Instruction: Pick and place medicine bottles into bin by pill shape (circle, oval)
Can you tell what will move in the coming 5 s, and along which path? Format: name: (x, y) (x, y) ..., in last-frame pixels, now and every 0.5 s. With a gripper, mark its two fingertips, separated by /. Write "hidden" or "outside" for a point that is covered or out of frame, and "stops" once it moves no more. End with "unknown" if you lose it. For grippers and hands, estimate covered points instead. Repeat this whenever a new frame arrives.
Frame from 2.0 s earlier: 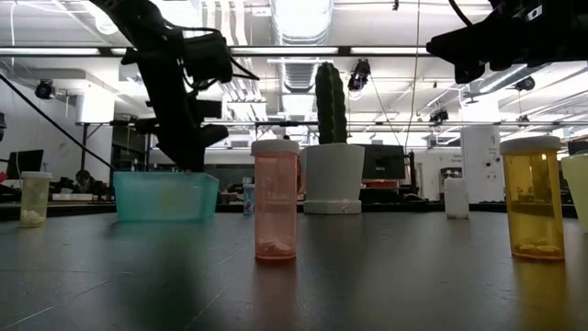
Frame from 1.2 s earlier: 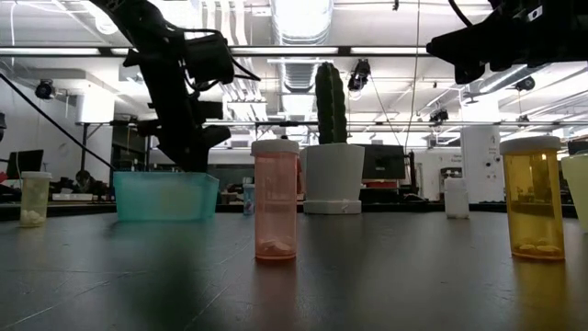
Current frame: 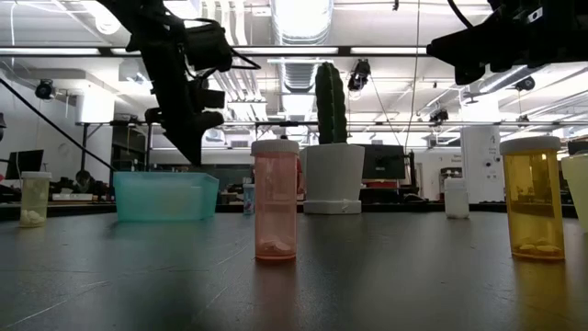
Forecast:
left gripper: (200, 168)/(196, 165) (223, 124)/(217, 120) (243, 85)/(236, 82) (250, 70)/(243, 70) (246, 65)/(240, 68) (195, 81)/(189, 81) (50, 116)/(43, 110) (22, 133)/(9, 131) (46, 155)/(18, 162) (42, 184)/(16, 194) (44, 181)/(24, 190)
right gripper: (426, 46)/(428, 52) (426, 43)/(428, 49) (423, 45)/(425, 52) (414, 62)/(416, 70) (405, 79)/(407, 86) (389, 79)/(392, 85) (378, 57)/(381, 62) (378, 50)/(380, 54) stops

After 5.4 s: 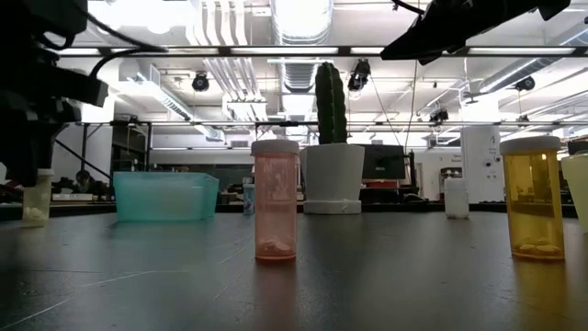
small pale yellow pill bottle: (38, 196) (132, 109) (260, 78) (296, 67) (332, 56) (346, 50) (351, 53) (373, 53) (374, 17) (361, 6) (355, 1)
left gripper: (46, 179)/(30, 187) (130, 89)/(126, 95) (254, 64)/(249, 73) (287, 54)/(284, 63) (319, 44)/(319, 53) (334, 39)/(334, 48) (332, 24)/(331, 33) (318, 6)/(315, 13) (301, 0)/(302, 5) (325, 0)/(331, 1) (345, 0)/(351, 1)
right gripper: (380, 53)/(383, 59) (380, 58)/(383, 63) (375, 69)/(379, 74) (364, 61)/(372, 73) (353, 54)/(366, 72) (348, 53)/(361, 72) (355, 58)/(366, 72) (379, 58)/(388, 73) (376, 23)/(383, 41) (357, 9)/(366, 28) (350, 3)/(359, 22)

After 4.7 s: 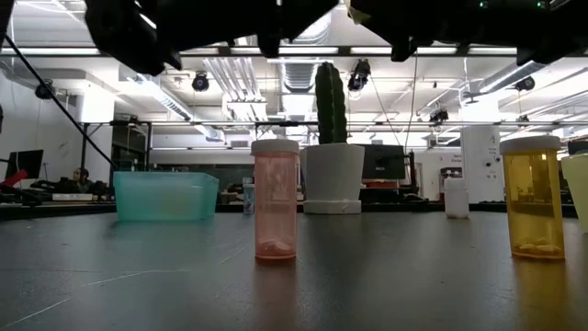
small pale yellow pill bottle: (356, 1) (355, 1) (356, 1) (342, 32) (332, 54) (332, 56) (332, 54) (333, 53) (354, 55) (427, 63) hidden
left gripper: (334, 0)/(342, 0) (353, 0)/(357, 1) (355, 0)/(359, 1) (349, 26)/(352, 29) (342, 47)/(345, 51) (342, 47)/(345, 52) (343, 47)/(346, 51) (344, 45)/(346, 50) (342, 41)/(344, 47) (335, 40)/(335, 47) (335, 40)/(335, 47)
right gripper: (350, 3)/(359, 22) (350, 3)/(358, 22) (350, 3)/(360, 24) (359, 11)/(359, 32) (352, 18)/(352, 39) (335, 22)/(342, 40) (329, 26)/(341, 40) (327, 29)/(341, 40) (347, 31)/(361, 41) (411, 38)/(428, 45) outside

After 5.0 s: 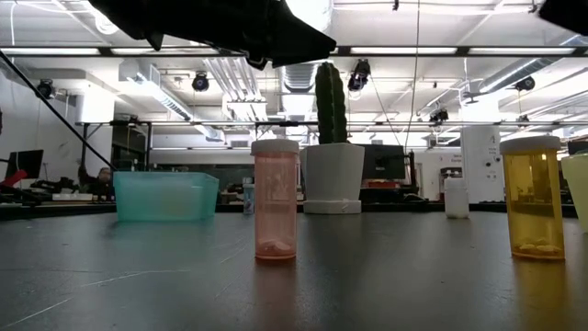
left gripper: (335, 40)/(335, 47) (335, 41)/(335, 47) (335, 41)/(335, 48) (332, 41)/(332, 47) (326, 38)/(325, 45) (320, 36)/(319, 43) (311, 35)/(310, 41) (298, 34)/(296, 41) stops
right gripper: outside outside outside outside outside outside (489, 33)/(486, 62) (435, 73)/(440, 94) (419, 117)/(435, 137) (447, 152)/(468, 153) (445, 174)/(465, 171)

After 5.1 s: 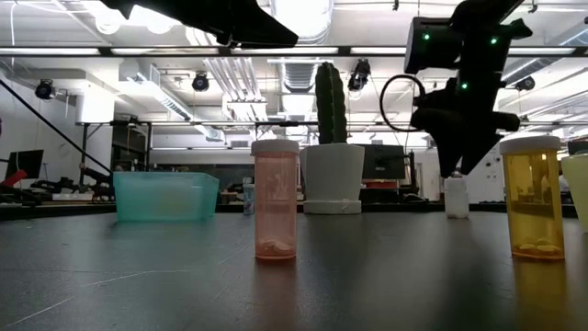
white medicine bottle: (457, 196) (446, 189) (434, 181) (392, 156) (360, 135) (353, 128) (348, 122) (343, 118) (340, 115) (266, 128) (193, 142)
left gripper: (299, 37)/(296, 43) (299, 37)/(296, 43) (299, 37)/(296, 43) (304, 47)/(299, 55) (325, 77)/(325, 86) (341, 101)/(346, 111) (348, 116)/(356, 127) (347, 117)/(355, 126) (345, 116)/(351, 125) (270, 131)/(277, 140) (195, 146)/(203, 154)
right gripper: (445, 178)/(465, 175) (436, 176)/(455, 171) (427, 173)/(446, 167) (388, 146)/(404, 147) (358, 123)/(373, 130) (351, 115)/(367, 125) (346, 109)/(363, 121) (341, 102)/(356, 115) (344, 95)/(356, 112) (354, 93)/(365, 109) (364, 92)/(373, 105)

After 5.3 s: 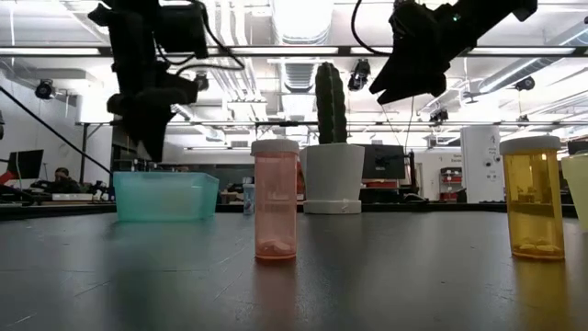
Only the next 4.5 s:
white medicine bottle: (149, 150) (154, 164) (157, 181) (158, 191) (160, 202) stops
left gripper: (150, 155)/(159, 163) (153, 167)/(153, 173) (158, 182)/(154, 188) (158, 189)/(150, 194) (198, 148)/(194, 150) (246, 84)/(245, 89) (258, 59)/(257, 64) (246, 60)/(244, 65) (243, 66)/(242, 72) (256, 111)/(253, 116)
right gripper: (370, 91)/(379, 103) (372, 95)/(379, 106) (372, 96)/(379, 107) (372, 96)/(379, 107) (372, 97)/(379, 107) (371, 96)/(379, 107) (353, 74)/(361, 87) (324, 69)/(334, 77) (338, 71)/(347, 79) (369, 71)/(375, 80)

